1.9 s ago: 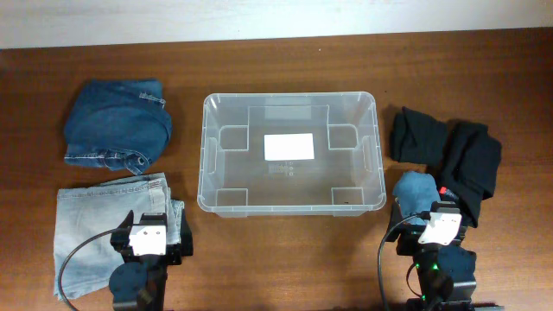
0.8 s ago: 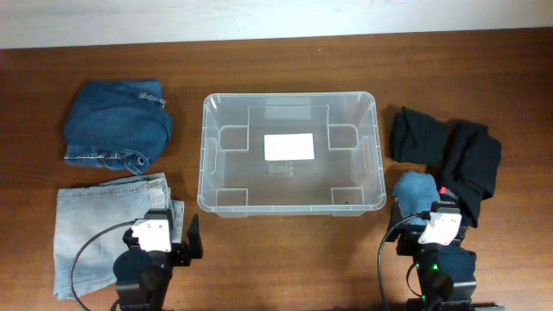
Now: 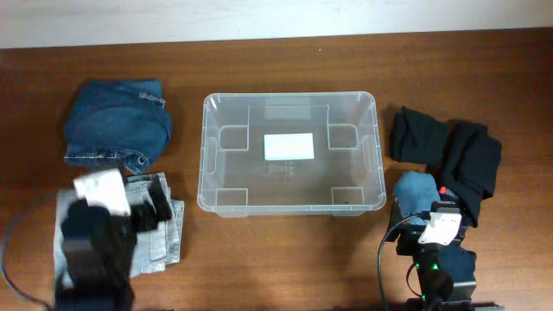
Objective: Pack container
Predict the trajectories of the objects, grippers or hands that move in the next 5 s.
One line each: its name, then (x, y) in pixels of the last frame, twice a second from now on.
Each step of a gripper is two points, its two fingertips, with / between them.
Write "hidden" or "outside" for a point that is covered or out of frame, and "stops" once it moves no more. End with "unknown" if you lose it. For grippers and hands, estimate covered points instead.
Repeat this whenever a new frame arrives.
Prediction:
light blue folded jeans: (117, 232) (117, 232) (117, 232) (117, 232) (117, 232) (117, 232) (119, 232) (131, 230) (137, 229) (139, 228) (137, 217)
robot's left gripper: (103, 189)/(156, 179) (84, 136)/(134, 123) (23, 165)/(50, 136) (71, 155)/(90, 134) (71, 176)/(84, 147) (31, 233)/(61, 200) (55, 251)/(73, 227) (83, 233)/(90, 222) (90, 225)/(96, 211) (89, 232)/(97, 212) (100, 214)/(106, 204)

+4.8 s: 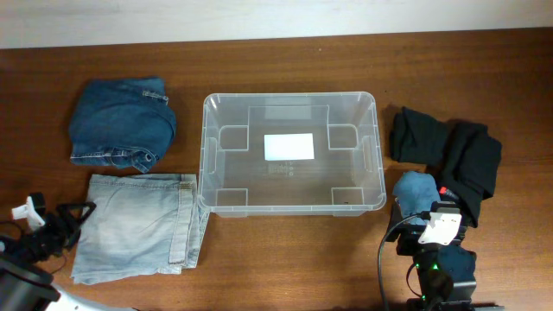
light blue folded jeans: (140, 228) (132, 200) (124, 172) (117, 143) (198, 128) (275, 108) (329, 103) (285, 101) (228, 95) (244, 102) (268, 115)
clear plastic bin: (292, 153) (295, 153) (298, 152) (302, 152) (301, 151) (301, 149) (301, 149) (289, 142) (272, 132) (265, 125) (265, 125)
robot's left gripper: (91, 221)/(97, 206) (123, 207)/(123, 207) (95, 177)/(95, 177) (84, 127)/(84, 127) (103, 74)/(104, 75) (273, 43)/(274, 43) (344, 71)/(345, 71) (307, 99)/(308, 99) (210, 62)/(211, 62) (266, 76)/(267, 76) (300, 60)/(301, 60)

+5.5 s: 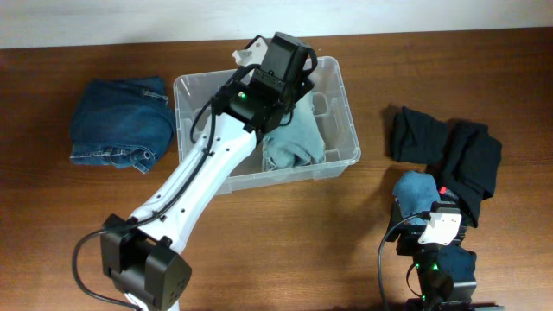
light blue folded jeans: (292, 129) (306, 114) (289, 122) (266, 124) (257, 135) stops
robot's left gripper: (292, 81)/(293, 80) (301, 78)/(302, 77) (250, 98)/(251, 97) (215, 98)/(231, 92) (204, 99)/(232, 95) (259, 124)/(274, 125) (265, 132)/(285, 139) (148, 64)/(197, 60) (50, 126)/(85, 98) (60, 150)/(84, 122) (93, 135)/(97, 127)

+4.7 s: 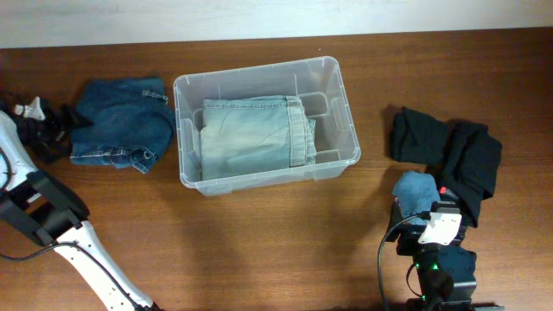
light blue folded jeans: (257, 136) (257, 136) (257, 136) (257, 136) (257, 136) (257, 136) (254, 138) (244, 138) stops
dark blue folded jeans: (123, 123) (124, 123) (90, 100) (104, 69) (235, 71) (309, 102) (288, 117) (272, 114) (250, 117) (245, 118) (245, 118)
clear plastic bin: (265, 125) (265, 125) (265, 125) (265, 125) (265, 125) (265, 125) (262, 128) (252, 127) stops
robot's left gripper: (76, 146)/(95, 120) (96, 133)/(98, 129) (90, 122)/(92, 118) (85, 58)/(91, 55) (235, 53)/(243, 49) (308, 87)/(315, 84) (261, 105)/(267, 102) (242, 103)/(248, 100) (207, 95)/(235, 85) (171, 82)/(206, 73) (121, 60)/(183, 46)

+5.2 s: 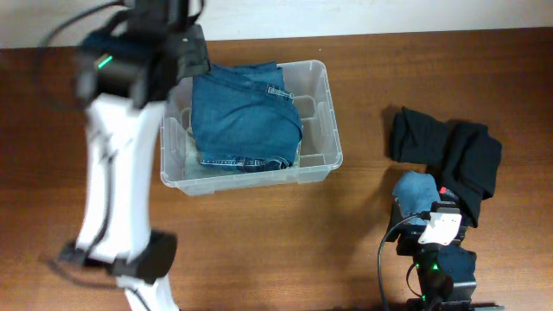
light blue folded jeans: (242, 137) (242, 137) (242, 137) (242, 137) (242, 137) (242, 137) (241, 141) (240, 148) stops
dark blue folded jeans: (245, 118) (245, 118) (245, 118) (245, 118) (245, 118) (245, 118) (246, 125) (244, 133) stops
clear plastic bin: (250, 127) (250, 127) (250, 127) (250, 127) (250, 127) (250, 127) (248, 130) (246, 137) stops
robot's left gripper: (157, 61)/(195, 55) (199, 77)/(226, 85) (65, 120)/(116, 104) (194, 96)/(224, 91) (192, 118)/(223, 113) (220, 87)/(250, 92) (235, 121)/(259, 126) (217, 97)/(245, 104) (197, 122)/(225, 127) (197, 105)/(226, 110) (237, 111)/(259, 130)

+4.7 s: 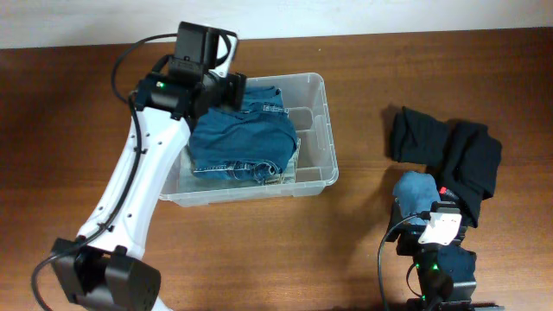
robot's left gripper: (208, 80)/(240, 89) (246, 136)/(261, 156) (239, 133)/(251, 150) (239, 109)/(244, 126) (236, 134)/(236, 134) (231, 118)/(231, 118) (236, 115)/(236, 115) (232, 100)/(236, 113) (254, 109)/(254, 109) (268, 168)/(268, 168) (264, 130)/(272, 140)

